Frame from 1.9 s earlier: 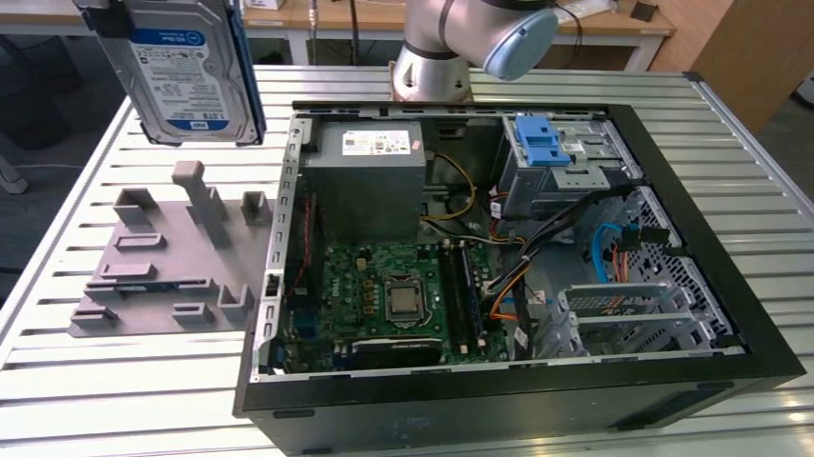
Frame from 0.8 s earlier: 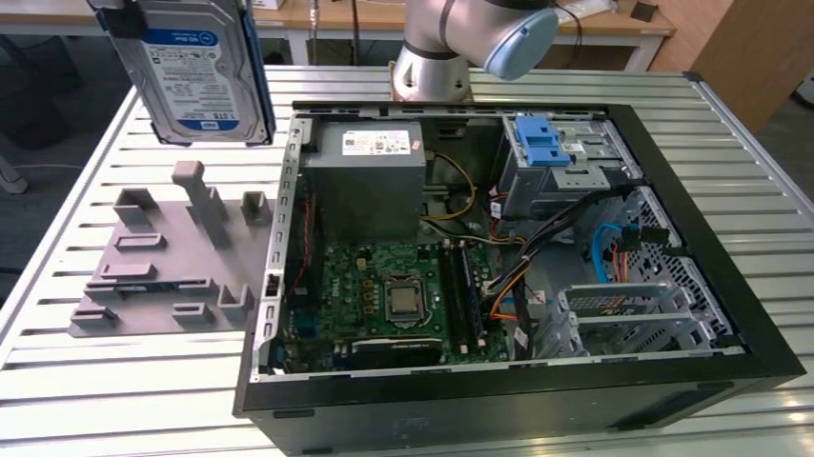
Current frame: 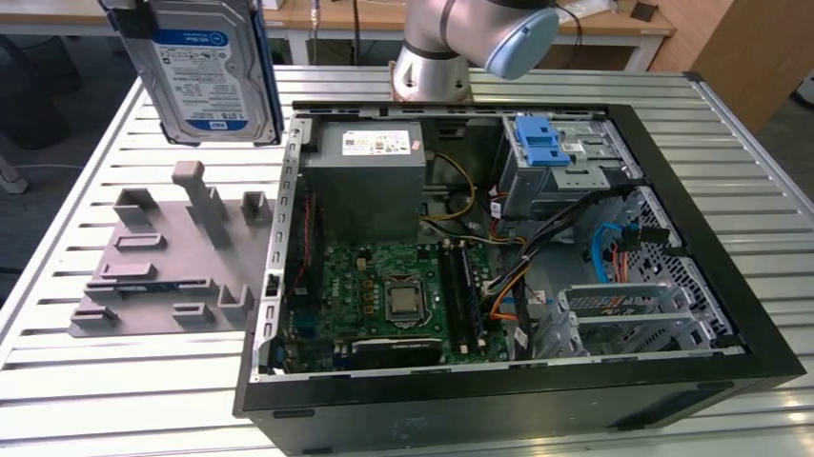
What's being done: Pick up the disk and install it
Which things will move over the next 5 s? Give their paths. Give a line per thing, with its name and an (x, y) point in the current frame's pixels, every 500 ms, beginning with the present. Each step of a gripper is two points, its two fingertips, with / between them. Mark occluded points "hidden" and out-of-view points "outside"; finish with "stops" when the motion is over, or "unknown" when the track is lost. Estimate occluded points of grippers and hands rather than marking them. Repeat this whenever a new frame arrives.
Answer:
hard disk in blue caddy: (203, 67) (209, 67) (215, 67) (221, 67) (228, 67) (233, 67) (239, 67) (248, 67) (257, 68) (266, 68) (276, 68)
gripper: (158, 27)/(148, 44) (165, 28)/(155, 44) (171, 28)/(161, 44) (180, 28)/(170, 44) (185, 28)/(176, 44) (190, 28)/(182, 44) (192, 28)/(184, 44) (206, 28)/(198, 45) (220, 29)/(213, 45) (229, 29)/(223, 46) (238, 29)/(232, 46)

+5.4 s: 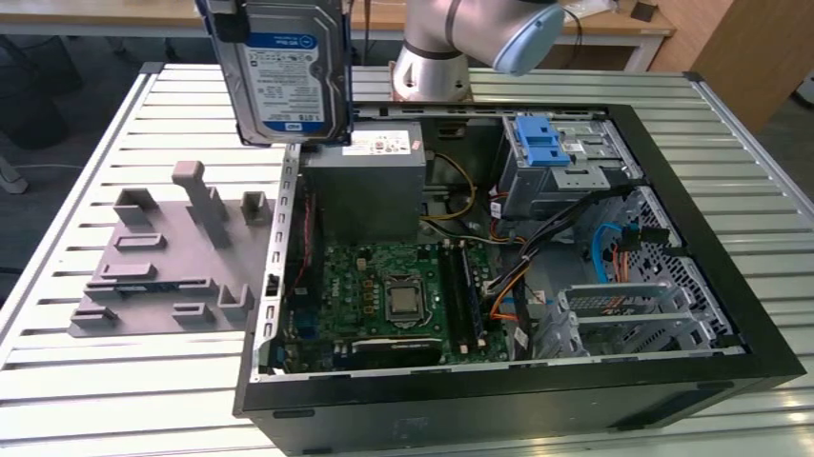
hard disk in blue caddy: (284, 69) (291, 69) (298, 69) (304, 69) (310, 69) (317, 69) (323, 69) (329, 69) (336, 69) (343, 69) (348, 69)
gripper: (244, 30)/(239, 46) (252, 30)/(247, 46) (260, 30)/(255, 47) (268, 31)/(263, 47) (274, 31)/(269, 47) (280, 31)/(275, 47) (286, 31)/(282, 47) (292, 31)/(288, 47) (299, 31)/(296, 47) (306, 31)/(303, 48) (312, 32)/(309, 48)

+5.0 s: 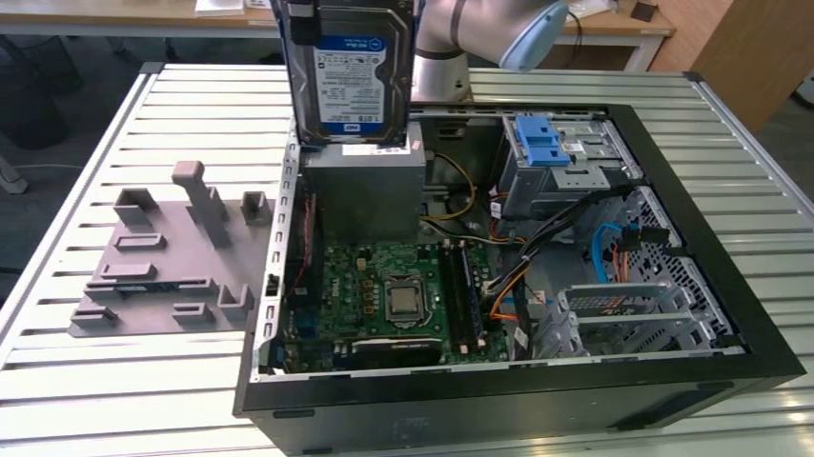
hard disk in blue caddy: (348, 69) (354, 69) (360, 69) (365, 69) (371, 69) (376, 69) (380, 69) (385, 69) (389, 69) (393, 69) (398, 69)
gripper: (312, 32)/(309, 48) (318, 32)/(316, 48) (323, 32)/(321, 48) (328, 32)/(327, 48) (333, 32)/(332, 48) (338, 32)/(337, 48) (342, 32)/(341, 48) (347, 33)/(346, 49) (351, 33)/(351, 49) (356, 33)/(356, 49) (361, 33)/(361, 49)

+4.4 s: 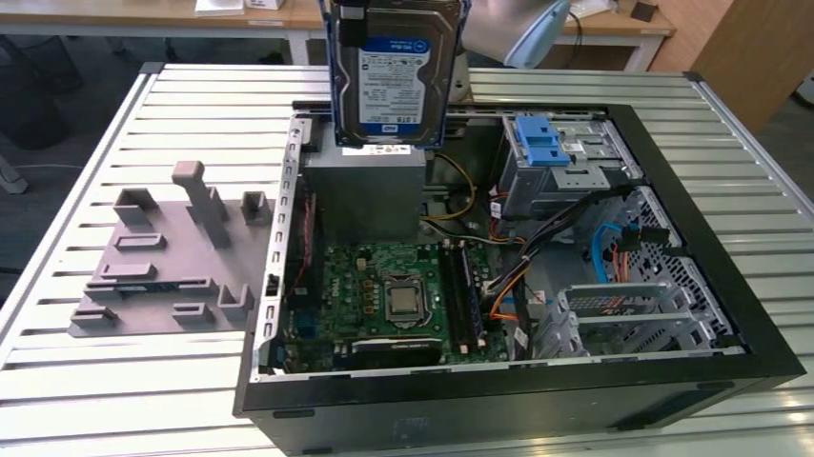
hard disk in blue caddy: (392, 69) (397, 69) (406, 70) (417, 71) (424, 75) (428, 80) (431, 88) (434, 97) (441, 106) (448, 110) (453, 112)
gripper: (355, 33)/(355, 49) (360, 33)/(360, 49) (367, 33)/(368, 49) (380, 34)/(381, 50) (388, 36)/(389, 53) (390, 44)/(392, 61) (391, 52)/(393, 70) (393, 62)/(394, 81) (398, 72)/(400, 91) (411, 75)/(414, 94) (413, 75)/(415, 94)

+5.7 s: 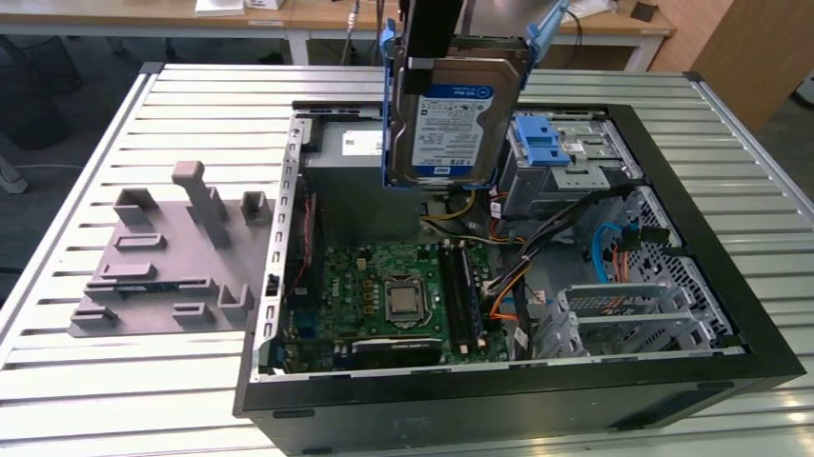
hard disk in blue caddy: (453, 112) (455, 114) (456, 120) (459, 128) (463, 140) (474, 148) (490, 154) (502, 162) (509, 174) (517, 183) (536, 186)
gripper: (413, 75)/(416, 94) (413, 78)/(416, 97) (414, 83)/(417, 103) (416, 92)/(419, 112) (419, 104)/(422, 126) (428, 114)/(431, 137) (452, 116)/(457, 139) (456, 124)/(461, 148) (459, 141)/(465, 166) (473, 147)/(479, 173) (490, 148)/(498, 174)

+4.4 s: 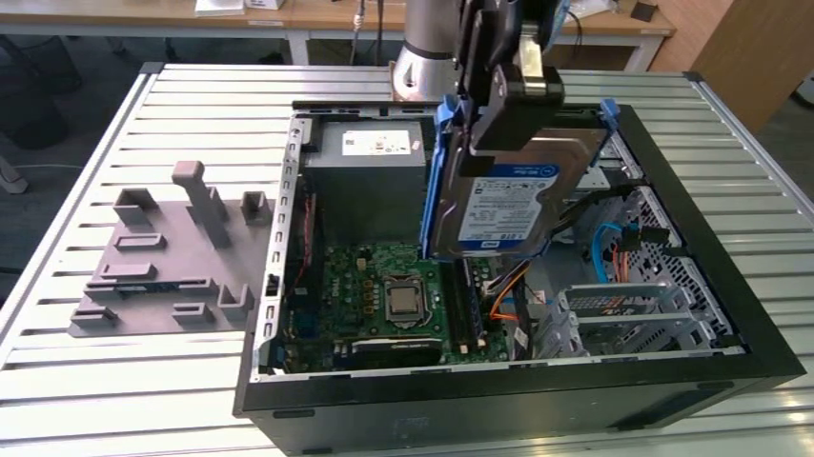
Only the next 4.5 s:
hard disk in blue caddy: (514, 183) (532, 186) (542, 193) (551, 208) (574, 211) (585, 218) (595, 222) (623, 223) (643, 223) (656, 222)
gripper: (468, 147)/(474, 173) (490, 148)/(497, 174) (493, 156)/(501, 183) (500, 171)/(508, 200) (526, 173)/(536, 201) (537, 179)/(548, 208) (550, 187)/(561, 217) (579, 188)/(592, 218) (596, 188)/(610, 217) (606, 187)/(621, 217)

